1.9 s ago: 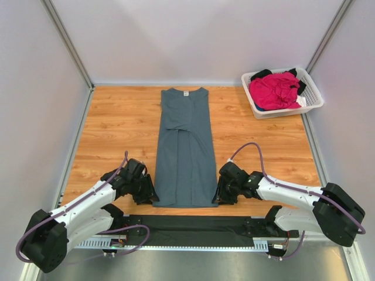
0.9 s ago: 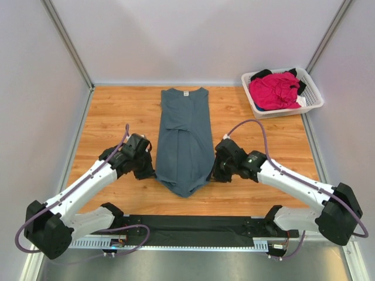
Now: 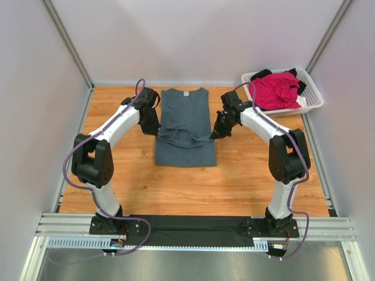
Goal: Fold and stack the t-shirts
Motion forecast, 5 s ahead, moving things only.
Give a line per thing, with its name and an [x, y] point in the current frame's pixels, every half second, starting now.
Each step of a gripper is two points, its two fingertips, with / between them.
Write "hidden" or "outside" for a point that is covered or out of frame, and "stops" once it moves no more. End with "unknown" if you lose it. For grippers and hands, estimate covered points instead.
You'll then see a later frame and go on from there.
robot's left gripper: [157, 134]/[157, 134] [161, 130]/[161, 130] [163, 133]/[163, 133] [154, 130]/[164, 127] [168, 127]/[176, 124] [178, 143]/[180, 142] [174, 126]/[176, 125] [170, 124]/[171, 123] [160, 115]/[162, 115] [161, 134]/[162, 133] [156, 124]/[162, 123]
robot's right gripper: [211, 138]/[211, 138] [212, 133]/[212, 133] [213, 132]/[213, 132] [211, 117]/[218, 121] [207, 126]/[213, 128] [201, 129]/[202, 129] [204, 127]/[204, 127] [207, 126]/[208, 126] [208, 130]/[209, 130] [209, 130]/[209, 130] [210, 122]/[216, 124]

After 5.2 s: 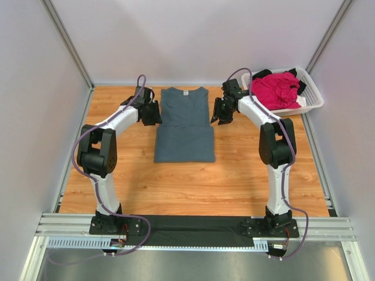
robot's left gripper: [156, 124]/[162, 122] [157, 129]/[162, 128] [156, 131]/[161, 129] [157, 130]/[160, 129] [159, 128]/[159, 128] [158, 121]/[158, 121] [155, 114]/[155, 114] [157, 111]/[157, 111] [155, 118]/[159, 116] [149, 108]/[155, 106] [164, 133]/[164, 133]
robot's right gripper: [212, 123]/[218, 124] [211, 129]/[217, 130] [211, 129]/[215, 130] [212, 129]/[212, 129] [212, 129]/[212, 129] [211, 123]/[211, 123] [210, 116]/[210, 116] [209, 116]/[209, 116] [208, 115]/[214, 117] [212, 116]/[216, 118] [203, 135]/[203, 135]

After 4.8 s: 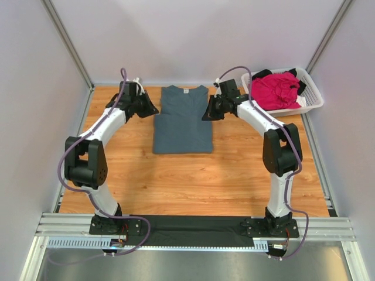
gray-blue t-shirt: [183, 122] [184, 122] [184, 122] [184, 122] [184, 123] [185, 127] [187, 144] [183, 145] [184, 142] [184, 139] [183, 136]
robot's left gripper: [159, 112]/[159, 112] [163, 146]/[163, 146] [152, 133]/[158, 131] [148, 154]/[154, 151] [152, 153]/[155, 151] [154, 157]/[154, 157] [151, 181]/[151, 181] [149, 152]/[149, 152] [150, 136]/[150, 136] [148, 127]/[148, 127] [147, 125]/[147, 125]
robot's right gripper: [203, 119]/[203, 119] [206, 143]/[206, 143] [208, 129]/[215, 130] [211, 151]/[220, 154] [209, 151]/[213, 153] [212, 158]/[212, 158] [219, 180]/[219, 180] [221, 146]/[221, 146] [220, 126]/[220, 126] [216, 116]/[216, 116] [211, 114]/[211, 114]

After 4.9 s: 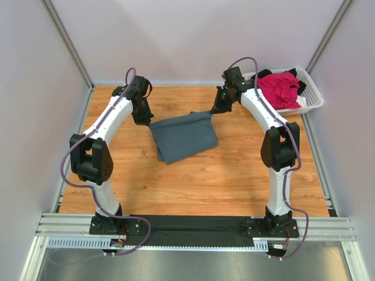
gray-blue t-shirt: [183, 136] [182, 136] [182, 136] [182, 136] [181, 135] [179, 134] [179, 133] [179, 133] [173, 130] [145, 113] [122, 104]
robot's left gripper: [148, 125]/[148, 125] [148, 126]/[148, 126] [143, 116]/[147, 114] [159, 130]/[159, 130] [160, 123]/[160, 123] [149, 111]/[160, 108] [144, 129]/[156, 126] [148, 133]/[159, 130] [156, 129]/[156, 129] [128, 107]/[128, 107] [96, 102]/[96, 102]
robot's right gripper: [213, 113]/[213, 113] [203, 106]/[208, 108] [201, 101]/[207, 103] [199, 115]/[200, 115] [206, 127]/[207, 127] [204, 115]/[219, 119] [215, 99]/[233, 103] [224, 103]/[243, 107] [231, 103]/[251, 108] [234, 103]/[255, 108] [230, 102]/[249, 107]

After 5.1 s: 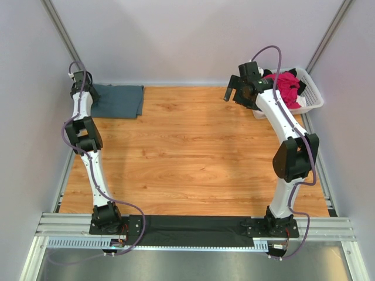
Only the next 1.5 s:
robot's left gripper: [95, 101]/[95, 101] [82, 102]/[97, 94] [81, 88]/[99, 80] [102, 117]/[120, 110]
robot's right gripper: [228, 101]/[247, 107] [227, 97]/[247, 103] [241, 89]/[263, 95] [243, 116]/[263, 122]

